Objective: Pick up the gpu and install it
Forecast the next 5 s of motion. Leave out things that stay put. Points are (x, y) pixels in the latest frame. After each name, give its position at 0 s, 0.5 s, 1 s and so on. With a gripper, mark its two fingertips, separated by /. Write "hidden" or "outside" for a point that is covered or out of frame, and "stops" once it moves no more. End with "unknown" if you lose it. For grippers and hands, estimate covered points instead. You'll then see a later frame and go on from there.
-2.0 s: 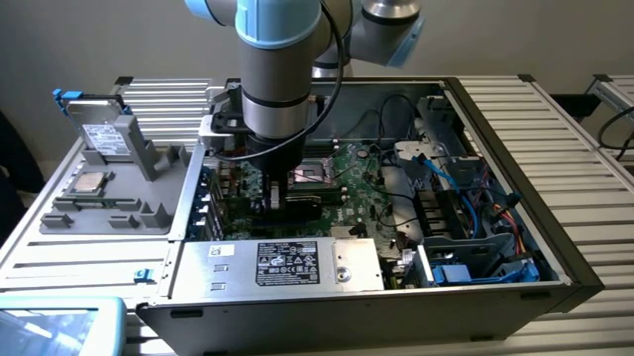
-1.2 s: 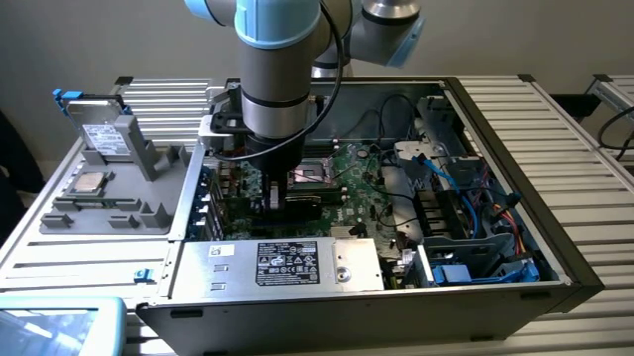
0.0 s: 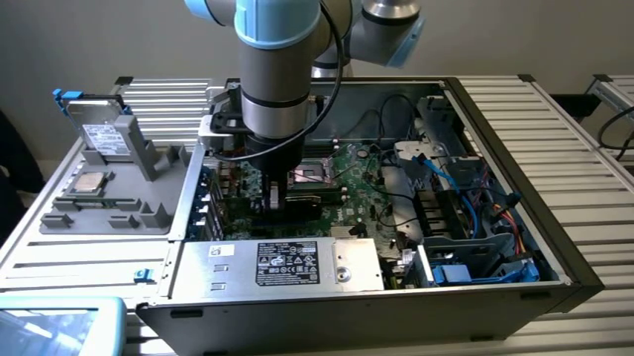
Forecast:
gripper: (274, 210)/(274, 220) (273, 209)/(273, 220) (274, 204)/(274, 224) (273, 199)/(273, 219) (272, 191)/(272, 211) (272, 185)/(271, 205) (271, 182)/(271, 202) (271, 182)/(271, 202) (271, 182)/(271, 202) (271, 182)/(271, 202) (271, 192)/(271, 193)

